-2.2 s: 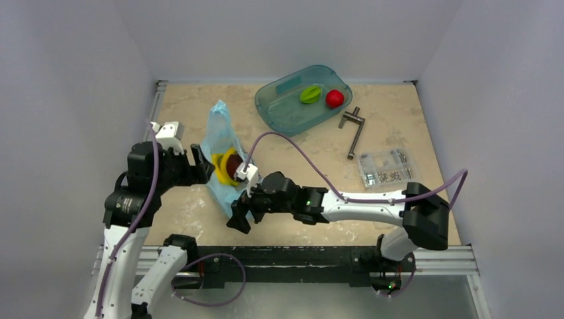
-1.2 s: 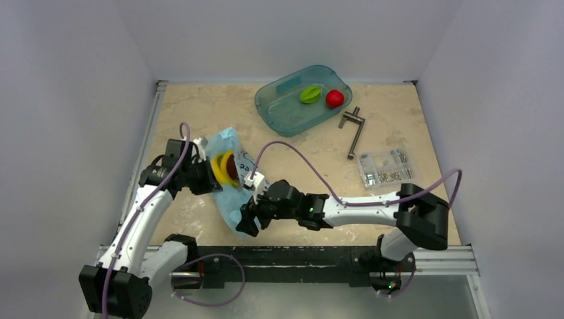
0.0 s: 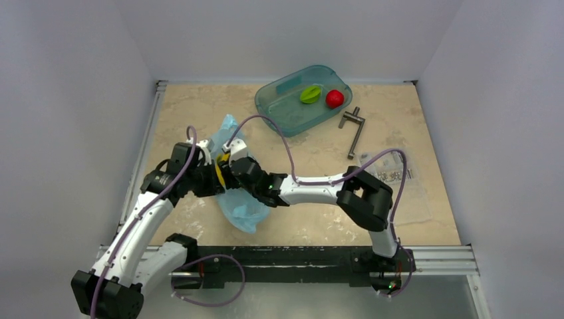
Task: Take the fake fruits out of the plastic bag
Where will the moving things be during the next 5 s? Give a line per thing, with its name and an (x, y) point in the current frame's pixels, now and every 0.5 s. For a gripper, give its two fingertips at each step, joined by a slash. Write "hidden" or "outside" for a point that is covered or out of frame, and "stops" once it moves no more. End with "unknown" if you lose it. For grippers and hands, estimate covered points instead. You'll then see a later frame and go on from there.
light blue plastic bag: (237, 176) (239, 171) (239, 170) (241, 170) (242, 165) stops
dark red apple: hidden hidden hidden (228, 167) (249, 165) (283, 140) hidden (283, 119) stops
yellow banana pair: (223, 174) (228, 175) (228, 175) (227, 172) (227, 168) (227, 167) (227, 167) (227, 167) (227, 167) (228, 168) (234, 172)
robot's left gripper: (223, 190)/(224, 190) (222, 192)/(223, 191) (222, 192)/(223, 192) (222, 192)/(223, 192) (222, 185)/(223, 185) (222, 184)/(223, 184) (221, 183)/(222, 184) (221, 183)/(222, 184) (221, 184)/(222, 184) (224, 184)/(224, 185) (235, 188)/(235, 188)
robot's right gripper: (223, 173)/(233, 167) (225, 165)/(245, 155) (225, 169)/(240, 160) (219, 173)/(233, 161) (242, 174)/(254, 160) (277, 146)/(295, 138) (270, 109)/(287, 105) (274, 115)/(290, 112) (272, 109)/(295, 104) (277, 145)/(291, 139) (245, 174)/(249, 171)

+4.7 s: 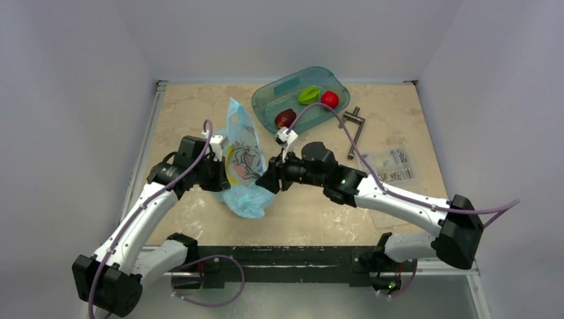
light blue plastic bag: (243, 166) (247, 167) (256, 171) (264, 177) (256, 176) (248, 174) (247, 168) (245, 168) (243, 169) (240, 167) (236, 171)
yellow banana pair: (232, 170) (237, 173) (244, 177) (250, 180) (250, 180) hidden (236, 178) hidden hidden (232, 174) (233, 169)
robot's left gripper: (229, 186)/(230, 186) (235, 188)/(236, 189) (239, 191)/(239, 191) (246, 200)/(246, 200) (243, 201)/(244, 201) (241, 202)/(241, 202) (232, 190)/(233, 190) (231, 190)/(232, 190) (231, 190)/(231, 190) (217, 185)/(218, 185) (212, 187)/(213, 187)
robot's right gripper: (257, 180)/(263, 173) (239, 170)/(243, 168) (264, 181)/(277, 175) (269, 189)/(285, 181) (256, 173)/(258, 172) (242, 178)/(258, 166) (233, 170)/(243, 162) (217, 187)/(229, 175) (217, 182)/(221, 177) (223, 161)/(228, 157) (233, 170)/(237, 166)

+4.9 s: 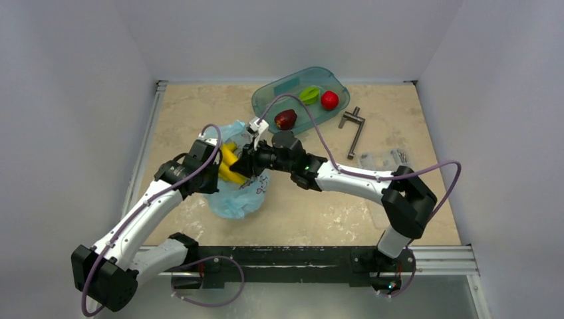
light blue plastic bag: (236, 171) (235, 169) (236, 169) (236, 169) (237, 169) (237, 169) (238, 169) (239, 169) (243, 169) (247, 169) (248, 170)
yellow banana pair: (232, 167) (240, 177) (270, 150) (285, 118) (276, 115) (274, 114) stops
robot's left gripper: (212, 187)/(213, 187) (211, 187)/(212, 187) (211, 186)/(212, 187) (212, 187)/(213, 187) (213, 187)/(214, 187) (214, 188)/(215, 188) (215, 188)/(216, 188) (216, 188)/(217, 188) (225, 187)/(226, 187) (237, 190)/(238, 190) (242, 193)/(243, 193)
robot's right gripper: (232, 167)/(236, 162) (248, 181)/(252, 176) (282, 164)/(287, 158) (281, 113)/(288, 113) (274, 104)/(281, 104) (267, 107)/(287, 107) (279, 114)/(300, 113) (258, 169)/(270, 165) (232, 171)/(242, 170) (224, 168)/(235, 167) (222, 169)/(237, 165)

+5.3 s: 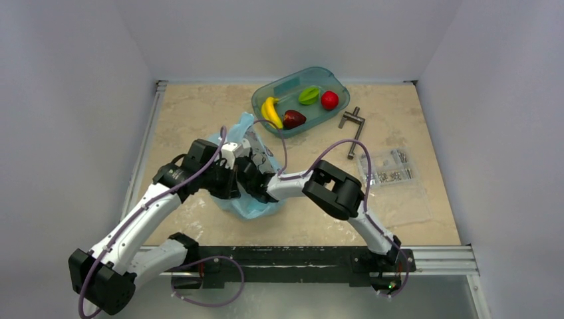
light blue plastic bag: (248, 170) (247, 169) (242, 168) (238, 169) (231, 170) (225, 165) (218, 151) (216, 149) stops
single yellow banana: hidden hidden hidden (226, 173) (231, 168) (270, 129) (286, 103) (297, 98) (296, 107) stops
robot's left gripper: (240, 195)/(241, 195) (236, 193)/(237, 193) (229, 189)/(230, 189) (218, 187)/(219, 187) (207, 185)/(208, 185) (198, 181)/(199, 181) (194, 168)/(199, 168) (191, 168)/(205, 167) (187, 165)/(202, 165) (188, 165)/(202, 166) (180, 163)/(197, 165)
robot's right gripper: (220, 167)/(237, 162) (228, 171)/(235, 168) (227, 161)/(235, 157) (226, 180)/(231, 175) (235, 187)/(240, 181) (268, 147)/(276, 143) (285, 122)/(293, 121) (294, 109)/(301, 108) (298, 116)/(313, 113) (305, 108)/(327, 105) (331, 119)/(359, 115)

